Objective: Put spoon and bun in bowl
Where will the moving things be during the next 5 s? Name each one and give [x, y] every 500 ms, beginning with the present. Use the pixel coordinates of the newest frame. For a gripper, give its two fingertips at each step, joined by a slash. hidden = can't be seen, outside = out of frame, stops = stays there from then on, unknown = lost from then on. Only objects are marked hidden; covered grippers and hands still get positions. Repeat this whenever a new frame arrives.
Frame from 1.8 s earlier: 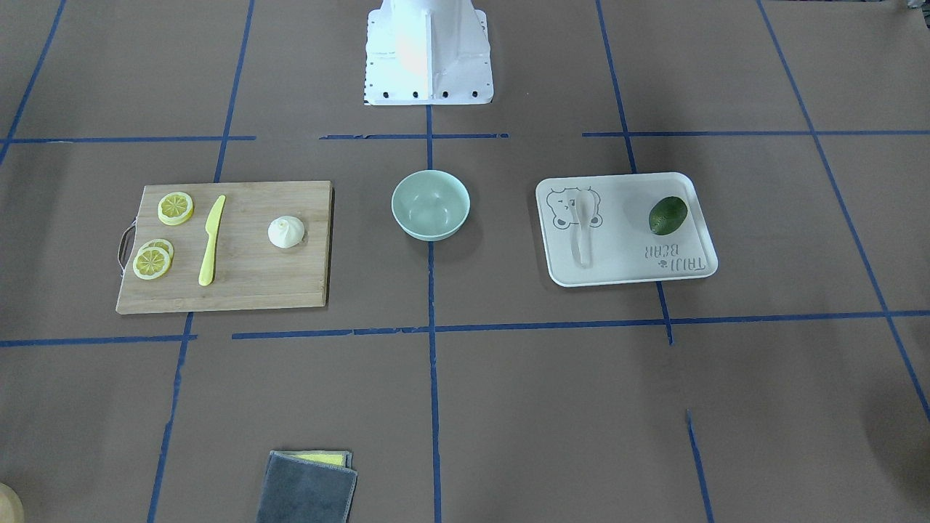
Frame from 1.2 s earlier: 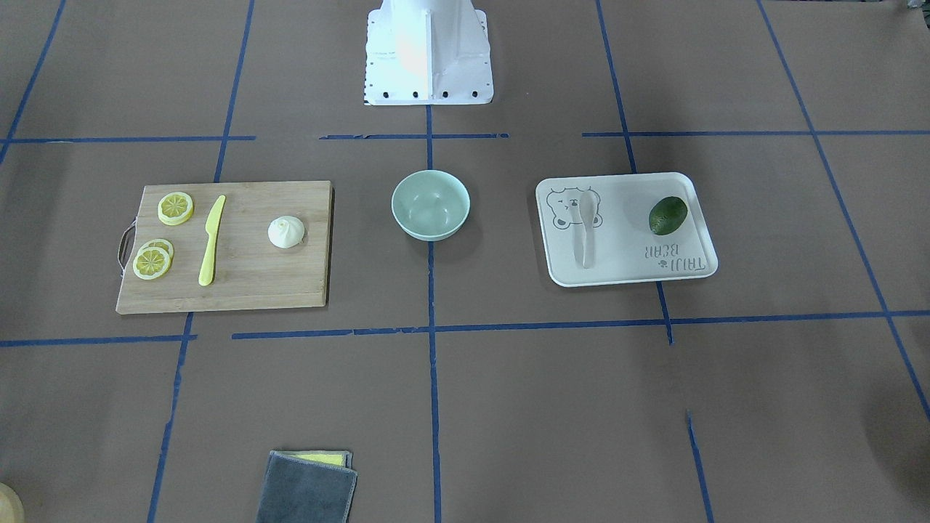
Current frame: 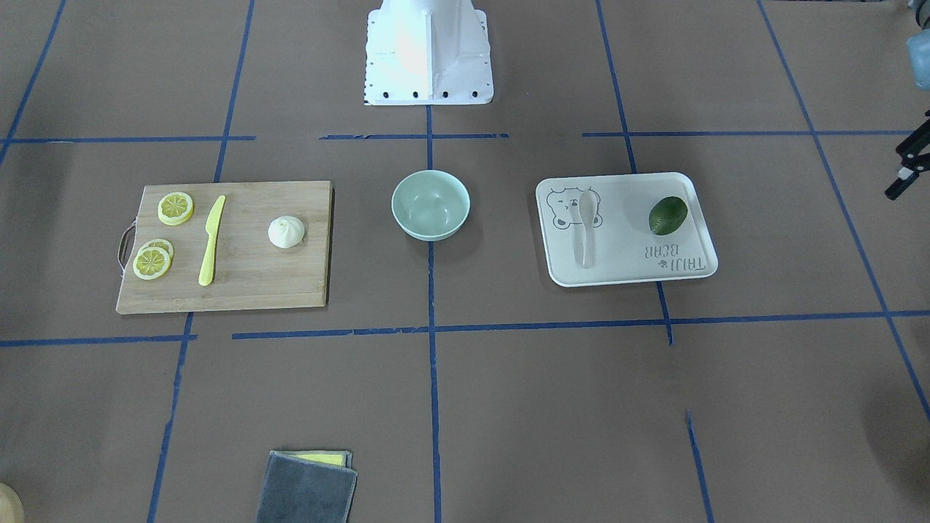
white spoon: [584, 228] [584, 228] [584, 228] [584, 228] [584, 228] [584, 228] [587, 229] [557, 225] [525, 221] [485, 221] [444, 222]
robot's left gripper: outside/[894, 200] [770, 243]/[713, 218] [673, 245]/[620, 230] [627, 242]/[579, 237] [615, 239]/[570, 234] [609, 236]/[566, 231] [596, 240]/[579, 238] [585, 235]/[576, 234] [538, 228]/[530, 230] [467, 212]/[459, 215] [461, 208]/[445, 212]

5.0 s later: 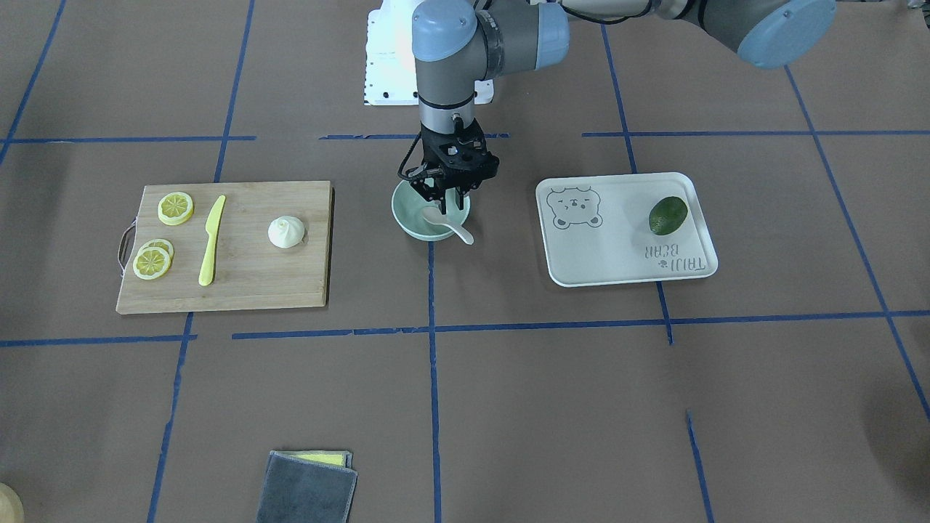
white round bun: [286, 231] [286, 231] [286, 231] [286, 231] [286, 231] [286, 231] [286, 231] [286, 231] [287, 231] [335, 218] [382, 205]
robot's left gripper: [460, 208]/[445, 212] [487, 201]/[442, 202] [575, 214]/[519, 200] [760, 233]/[697, 219] outside/[872, 218] outside outside outside stops
robot's right gripper: outside outside outside [11, 234]/outside [131, 241]/[69, 267] [239, 233]/[178, 254] [293, 228]/[236, 244] [306, 230]/[264, 240] [296, 232]/[283, 236] [326, 220]/[321, 221] [412, 193]/[408, 194]

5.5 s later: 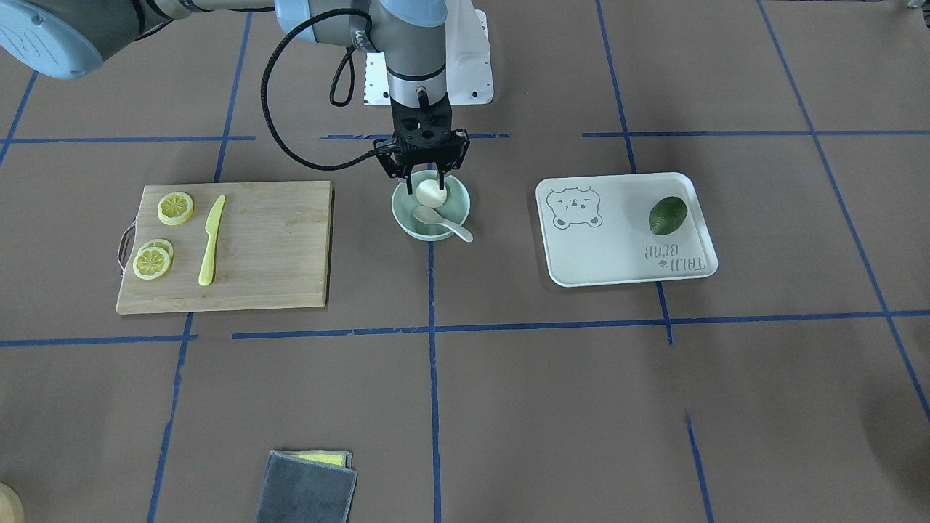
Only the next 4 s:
robot's right gripper: [440, 187]/[413, 191] [447, 191]/[392, 200] [444, 192]/[387, 203] [425, 202]/[367, 212] [285, 250]/[215, 266] [25, 271]/outside outside outside outside

